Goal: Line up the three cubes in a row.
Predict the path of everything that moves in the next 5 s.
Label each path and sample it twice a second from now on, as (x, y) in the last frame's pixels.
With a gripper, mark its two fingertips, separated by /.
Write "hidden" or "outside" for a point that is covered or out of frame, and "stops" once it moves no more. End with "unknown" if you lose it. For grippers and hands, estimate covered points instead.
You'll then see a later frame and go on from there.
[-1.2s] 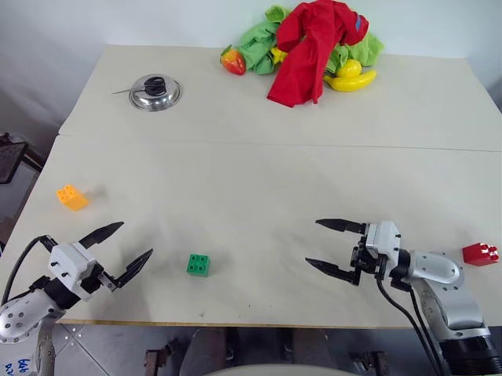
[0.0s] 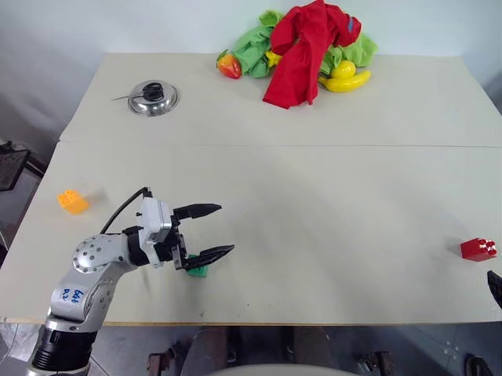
red cube: (478, 250) (486, 256) (483, 254) (435, 237) (341, 214) (335, 215) (334, 215) (333, 215) (334, 215) (335, 215) (338, 215)
green cube: (197, 266) (202, 264) (203, 265) (202, 265) (200, 266) (200, 265) (200, 264) (200, 264) (206, 260) (231, 237) (269, 207)
orange cube: (73, 201) (81, 197) (83, 196) (80, 198) (76, 198) (76, 198) (76, 198) (76, 198) (77, 198) (80, 196) (83, 194)
left gripper: (222, 207)/(235, 246) (235, 209)/(246, 251) (239, 205)/(251, 248) (230, 201)/(242, 244) (217, 200)/(231, 240) (188, 203)/(206, 238) (126, 227)/(149, 256) (136, 252)/(151, 289) (183, 247)/(187, 277) (225, 224)/(224, 244) (264, 194)/(263, 211)
right gripper: (500, 251)/(489, 271) (495, 238)/(483, 247) (478, 245)/(465, 250) (431, 229)/(421, 240) (336, 203)/(333, 226) (331, 195)/(333, 226) (337, 199)/(339, 243) (353, 225)/(354, 272) (371, 231)/(368, 275) (387, 238)/(380, 281) (403, 238)/(389, 280)

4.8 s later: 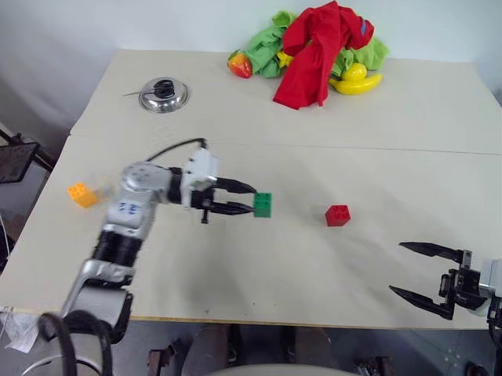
green cube: (263, 205) (279, 210) (275, 213) (274, 215) (278, 216) (277, 216) (277, 216) (278, 216) (278, 216) stops
orange cube: (82, 195) (83, 193) (78, 196) (77, 197) (81, 194) (80, 195) (81, 193) (85, 190) (191, 190) (213, 207) (213, 208)
left gripper: (257, 191)/(256, 210) (275, 197)/(275, 214) (256, 195)/(256, 227) (154, 200)/(177, 228) (45, 251)/(88, 252) (31, 226)/(78, 214) (56, 192)/(107, 183) (74, 193)/(97, 188) (187, 185)/(198, 201) (210, 199)/(215, 219) (195, 204)/(199, 232)
right gripper: (398, 244)/(388, 286) (409, 230)/(390, 270) (392, 219)/(377, 259) (349, 209)/(339, 255) (325, 214)/(320, 263) (327, 229)/(327, 277) (322, 235)/(325, 282) (318, 227)/(317, 273) (376, 237)/(366, 279) (394, 235)/(375, 273) (392, 228)/(375, 267)

